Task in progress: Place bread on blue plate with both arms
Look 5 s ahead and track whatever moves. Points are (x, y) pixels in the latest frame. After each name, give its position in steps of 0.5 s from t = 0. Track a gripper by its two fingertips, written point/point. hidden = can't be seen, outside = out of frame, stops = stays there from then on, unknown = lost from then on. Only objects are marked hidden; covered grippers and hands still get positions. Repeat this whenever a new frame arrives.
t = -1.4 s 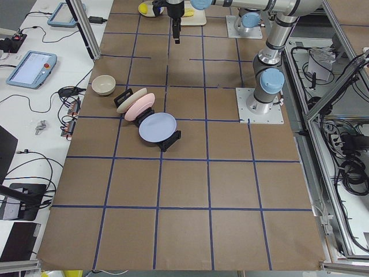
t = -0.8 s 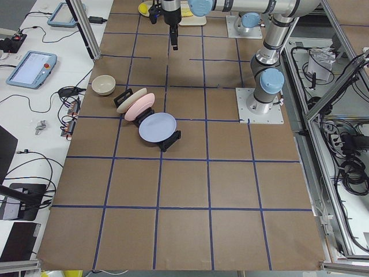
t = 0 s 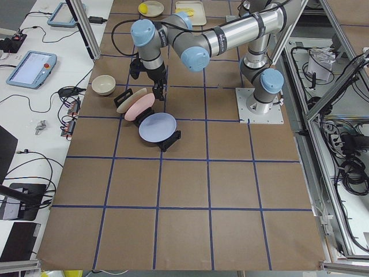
blue plate: (157, 128) (157, 128) (157, 128) (157, 128) hidden hidden hidden hidden (183, 88) (179, 71) (174, 54)
left gripper: (161, 100)/(158, 95) (155, 121)/(152, 116) (148, 142)/(147, 137) (145, 151)/(145, 146) (146, 147)/(146, 144) (148, 144)/(147, 141) (157, 130)/(157, 128) (167, 117)/(166, 114) (174, 102)/(173, 99) (169, 83)/(169, 80) (165, 64)/(164, 62)

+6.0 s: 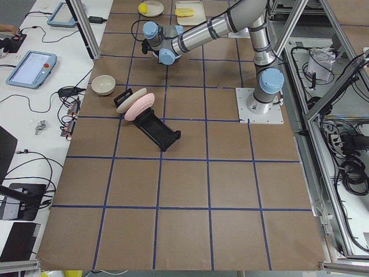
yellow bread: (184, 12) hidden hidden hidden hidden (184, 11) (183, 11) (178, 26) (172, 41) (170, 47) (170, 48)
left gripper: (161, 61)/(161, 59) (164, 61)/(163, 58) (166, 61)/(165, 57) (168, 59)/(167, 55) (170, 52)/(169, 48) (172, 46)/(171, 42) (171, 45)/(170, 41) (170, 46)/(170, 42) stops
right gripper: outside outside outside outside outside (184, 14)/(184, 9) (183, 13)/(183, 9) (177, 28)/(177, 23) (172, 42)/(171, 38) (170, 48)/(169, 43) (170, 49)/(170, 44)

